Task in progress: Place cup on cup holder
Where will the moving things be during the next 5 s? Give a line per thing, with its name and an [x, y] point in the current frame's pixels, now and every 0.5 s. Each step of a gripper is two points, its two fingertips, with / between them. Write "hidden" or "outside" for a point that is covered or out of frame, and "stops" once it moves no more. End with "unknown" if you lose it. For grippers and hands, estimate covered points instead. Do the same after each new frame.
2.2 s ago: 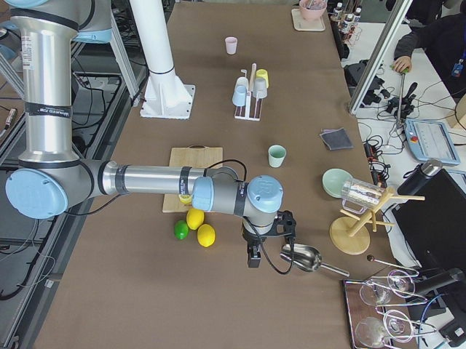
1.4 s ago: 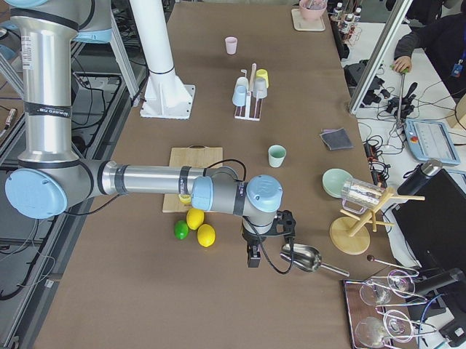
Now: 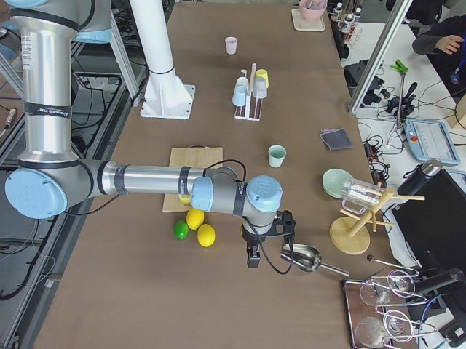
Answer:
robot's left gripper: outside outside outside outside/[260, 4] [263, 10]/[260, 19] [258, 22]/[252, 29] [249, 28]/[241, 35] [241, 35]/[231, 41] stops
robot's right gripper: [249, 235]/[251, 262] [250, 235]/[251, 262] [250, 235]/[251, 261] [250, 235]/[251, 261] [249, 234]/[251, 261] [256, 220]/[260, 245] [263, 181]/[272, 202] [271, 150]/[279, 168] [288, 134]/[295, 151] [303, 137]/[310, 152] [297, 143]/[304, 157]

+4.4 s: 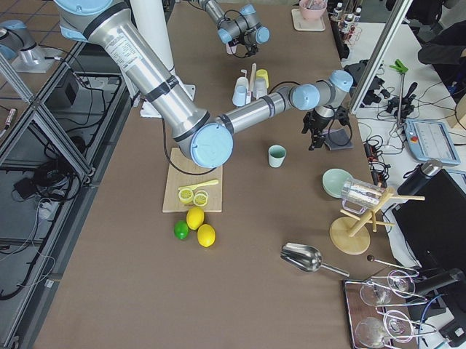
robot's left gripper: [239, 37]/[228, 42] [240, 37]/[228, 43] [239, 40]/[229, 45] [238, 42]/[227, 47] [238, 42]/[227, 46] [235, 44]/[224, 47] [236, 42]/[225, 44] [235, 40]/[225, 42] [232, 37]/[224, 39] [227, 35]/[219, 40] [229, 41]/[223, 47]
robot's right gripper: [303, 134]/[310, 150] [299, 141]/[306, 156] [294, 146]/[301, 160] [291, 146]/[297, 161] [285, 147]/[291, 161] [281, 150]/[290, 165] [278, 152]/[287, 167] [275, 154]/[284, 168] [274, 152]/[283, 166] stops

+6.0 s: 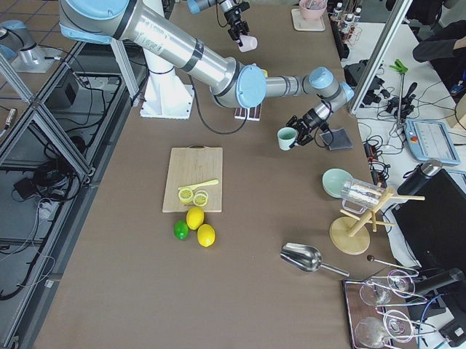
mint green cup: [287, 138] [295, 123] [298, 119] [302, 113] [300, 106] [295, 98] [290, 90] [284, 85] [278, 81] [274, 80] [269, 80]
pink cup: [248, 44] [250, 48] [244, 51] [242, 54] [242, 56] [244, 58] [246, 60] [248, 62] [249, 63] [246, 69] [243, 75]
robot's left gripper: [249, 42]/[242, 46] [251, 46]/[245, 51] [245, 50]/[238, 56] [242, 54]/[236, 60] [245, 53]/[239, 59] [246, 56]/[241, 63] [248, 58]/[243, 65] stops
robot's right gripper: [283, 136]/[289, 146] [291, 121]/[299, 131] [295, 118]/[304, 127] [300, 111]/[311, 119] [298, 98]/[309, 106] [295, 84]/[306, 92] [288, 82]/[299, 89] [283, 75]/[294, 82] [273, 75]/[284, 81] [270, 71]/[281, 78] [266, 74]/[277, 80]

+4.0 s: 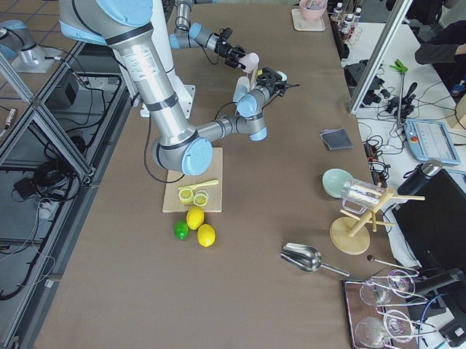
mint green cup: [278, 81] [274, 80] [269, 79] [266, 82] [264, 84] [262, 89] [260, 97] [260, 97] hidden hidden hidden
pink cup: [249, 63] [246, 69] [243, 75] stops
robot's left gripper: [250, 61]/[246, 68] [250, 61]/[246, 68] [250, 58]/[244, 68] [255, 52]/[249, 62] [271, 36]/[264, 45] [281, 19]/[277, 28] outside/[275, 7] outside outside outside outside
robot's right gripper: [274, 75]/[285, 81] [270, 71]/[281, 78] [267, 73]/[277, 80] [263, 75]/[274, 82] [260, 78]/[271, 84] [258, 77]/[271, 86] [261, 76]/[276, 85] [278, 63]/[292, 74] [291, 64]/[305, 75] [297, 100]/[308, 114] [289, 128]/[295, 143]

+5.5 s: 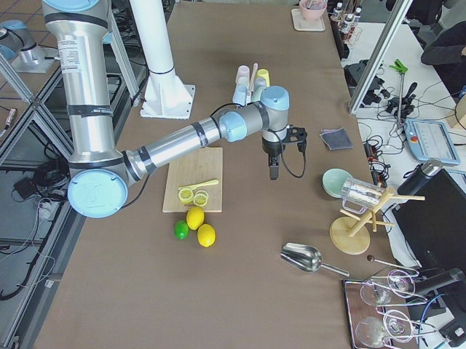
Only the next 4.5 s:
robot's right gripper: [273, 160]/[274, 179] [250, 199]/[253, 221] [245, 220]/[247, 245] [245, 228]/[245, 254] [246, 221]/[245, 247] [242, 224]/[241, 250] stops

